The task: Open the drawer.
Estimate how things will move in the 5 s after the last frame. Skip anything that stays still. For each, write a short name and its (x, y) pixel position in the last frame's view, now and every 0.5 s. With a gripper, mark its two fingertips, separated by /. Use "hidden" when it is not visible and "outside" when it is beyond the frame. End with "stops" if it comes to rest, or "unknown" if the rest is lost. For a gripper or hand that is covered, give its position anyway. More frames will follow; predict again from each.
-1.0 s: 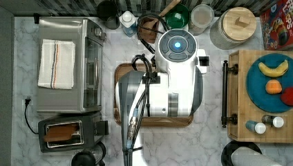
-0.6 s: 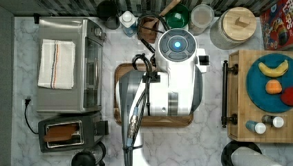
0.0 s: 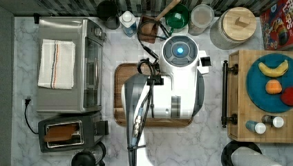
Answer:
gripper: (184, 83)/(165, 69) (200, 87)/(179, 79) (222, 91)/(201, 86) (239, 92)/(216, 89) (238, 89)/(216, 88) (237, 85)/(215, 85) (238, 87)/(218, 86) (235, 93)/(216, 92) (230, 91)/(211, 90) stops

